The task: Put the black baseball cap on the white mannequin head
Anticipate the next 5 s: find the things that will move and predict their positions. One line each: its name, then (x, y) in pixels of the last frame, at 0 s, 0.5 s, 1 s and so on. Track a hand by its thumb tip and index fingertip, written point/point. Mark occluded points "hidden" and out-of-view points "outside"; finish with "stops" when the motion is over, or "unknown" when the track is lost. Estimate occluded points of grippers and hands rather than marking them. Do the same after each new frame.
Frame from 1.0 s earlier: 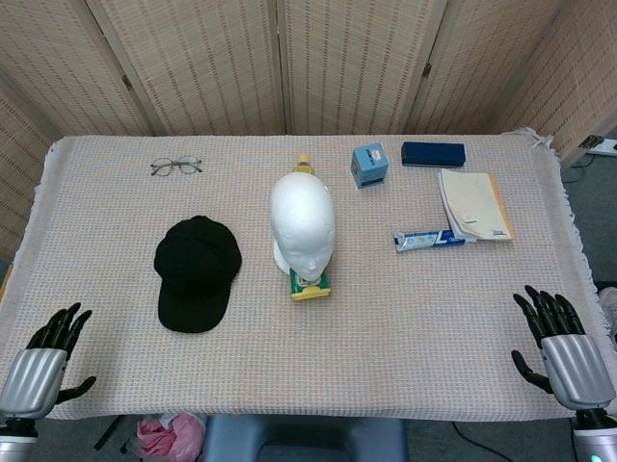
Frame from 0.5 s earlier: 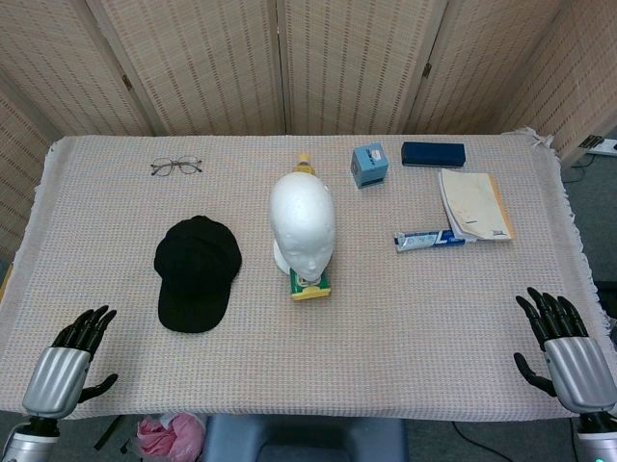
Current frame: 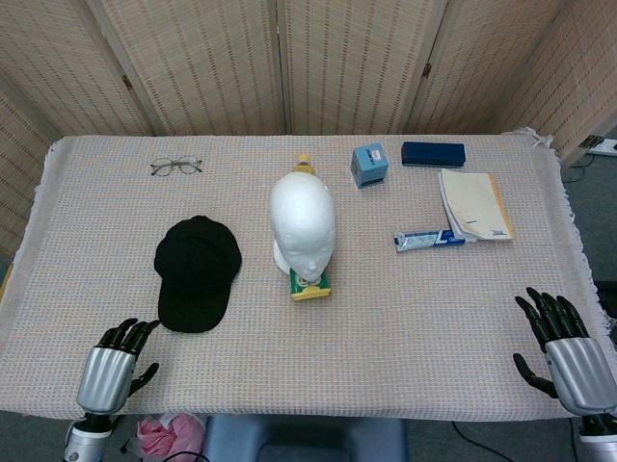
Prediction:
black baseball cap: (197, 272) (197, 272) (197, 272) (197, 272) (197, 272) (197, 272) (198, 271) (196, 261) (184, 244) (175, 238) (153, 202)
left robot hand: (157, 365)/(159, 321) (183, 355)/(184, 319) (188, 350)/(189, 317) (187, 341)/(191, 312) (184, 333)/(187, 308) (183, 327)/(184, 305) (183, 322)/(185, 301) (178, 309)/(179, 295) (155, 292)/(153, 277) (135, 278)/(132, 262) (108, 245)/(103, 229)

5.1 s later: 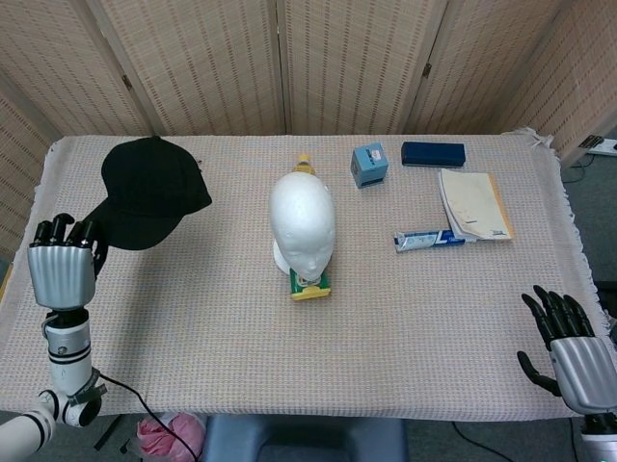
black baseball cap: (148, 193) (167, 144) (229, 134) (280, 149) (301, 190) (303, 218) (298, 228) stops
left robot hand: (102, 238)/(96, 221) (119, 186)/(112, 165) (182, 167)/(179, 145) (238, 177)/(242, 156) (266, 219)/(272, 199) (271, 249)/(278, 230) (263, 261)/(270, 241) (248, 262)/(256, 236) (205, 262)/(220, 234) (172, 291)/(174, 232) (114, 320)/(102, 258)
right robot hand: (519, 352)/(523, 295) (521, 346)/(525, 289) (525, 345)/(531, 287) (525, 350)/(529, 291) (527, 355)/(531, 296) (529, 356)/(533, 296) (527, 355)/(531, 295) (527, 354)/(532, 295) (527, 354)/(532, 295) (520, 350)/(522, 293) (511, 350)/(510, 294)

